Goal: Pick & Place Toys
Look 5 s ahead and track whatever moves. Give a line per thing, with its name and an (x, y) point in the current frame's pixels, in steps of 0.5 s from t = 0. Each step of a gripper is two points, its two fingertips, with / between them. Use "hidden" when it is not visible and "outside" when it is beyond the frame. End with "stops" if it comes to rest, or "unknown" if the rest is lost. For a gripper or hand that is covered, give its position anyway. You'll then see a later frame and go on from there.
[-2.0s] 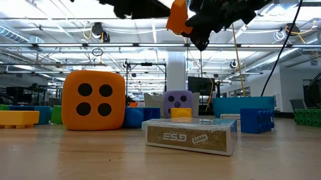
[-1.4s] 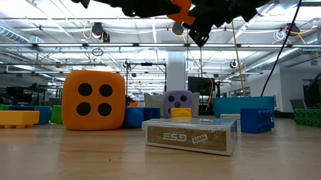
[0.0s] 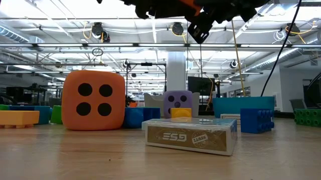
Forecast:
orange toy block: (191, 1) hidden hidden hidden (122, 42) (113, 78) hidden hidden hidden hidden hidden
robot's left gripper: (196, 10)/(195, 12) (192, 0)/(191, 1) outside (146, 8)/(146, 7) (122, 51)/(122, 51) (108, 85)/(110, 86) (105, 105)/(107, 106) (102, 106)/(106, 107) (108, 96)/(111, 98) (120, 61)/(122, 57) (137, 45)/(135, 37)
robot's right gripper: (192, 4)/(185, 17) outside/(183, 19) outside/(188, 6) (197, 5)/(191, 18) (199, 38)/(196, 46) (200, 49)/(198, 57) stops

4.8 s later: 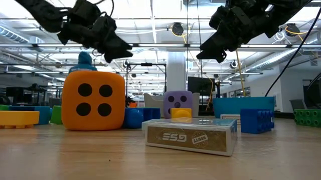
robot's left gripper: (133, 55)/(132, 48) (137, 41)/(136, 35) (136, 6)/outside (140, 16)/(136, 5) (144, 20)/(143, 12) (143, 29)/(141, 22) (142, 31)/(139, 24) (103, 75)/(103, 73) (93, 92)/(102, 90) (85, 107)/(96, 107) (93, 112)/(103, 111)
robot's right gripper: (200, 48)/(197, 56) (200, 48)/(197, 56) (200, 48)/(197, 56) (200, 48)/(197, 56) (199, 47)/(197, 55) (194, 20)/(189, 33) (195, 38)/(191, 45) (187, 56)/(183, 58) (185, 51)/(183, 55) stops

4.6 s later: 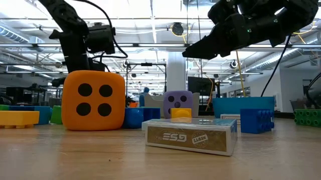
robot's left gripper: (85, 109)/(96, 109) (97, 112)/(107, 111) (110, 105)/(118, 102) (104, 103)/(112, 103) (103, 109)/(111, 110) (103, 113)/(111, 113) (103, 112)/(111, 113) (105, 113)/(109, 113) (107, 96)/(110, 96) (109, 68)/(113, 69) (106, 79)/(110, 80)

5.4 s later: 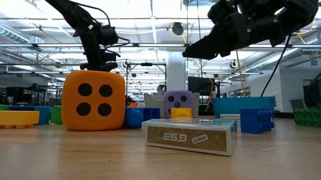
robot's left gripper: (102, 86)/(106, 87) (103, 88)/(108, 88) (102, 87)/(109, 88) (102, 90)/(108, 90) (119, 86)/(117, 86) (128, 98)/(124, 100) (126, 116)/(121, 118) (125, 114)/(123, 115) (121, 76)/(120, 77) (111, 87)/(113, 88) (112, 106)/(113, 106)

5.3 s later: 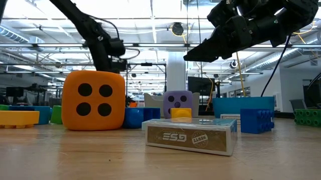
purple foam die: (178, 105) (178, 105) (178, 105) (178, 105) (178, 105) (178, 105) (178, 105) (178, 105) (180, 105) (174, 82) (179, 66)
robot's left gripper: (112, 97)/(115, 97) (118, 66)/(120, 63) (134, 61)/(132, 54) (140, 50)/(140, 42) (140, 50)/(139, 43) (139, 53)/(138, 46) stops
robot's right gripper: (187, 55)/(184, 59) (187, 55)/(184, 59) (185, 49)/(183, 55) (179, 63)/(181, 65) (175, 79)/(175, 79) (178, 74)/(178, 80) (176, 83)/(175, 85) (177, 97)/(177, 97) (179, 99)/(179, 98) (174, 76)/(174, 78) (177, 58)/(180, 59)

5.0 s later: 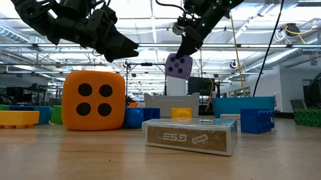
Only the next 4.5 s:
purple foam die: (179, 66) (183, 75) (183, 82) (186, 91) (188, 94) (191, 98) stops
gray plastic bin: (172, 105) (172, 105) (172, 105) (172, 105) (174, 105) (177, 105) stops
robot's left gripper: (139, 54)/(138, 47) (139, 54)/(138, 47) (139, 54)/(138, 47) (139, 54)/(138, 47) (139, 54)/(138, 47) (142, 60)/(141, 54) stops
robot's right gripper: (177, 58)/(180, 59) (180, 65)/(184, 66) (180, 74)/(183, 74) (183, 83)/(186, 82) (186, 87)/(188, 87) (189, 90)/(190, 90) stops

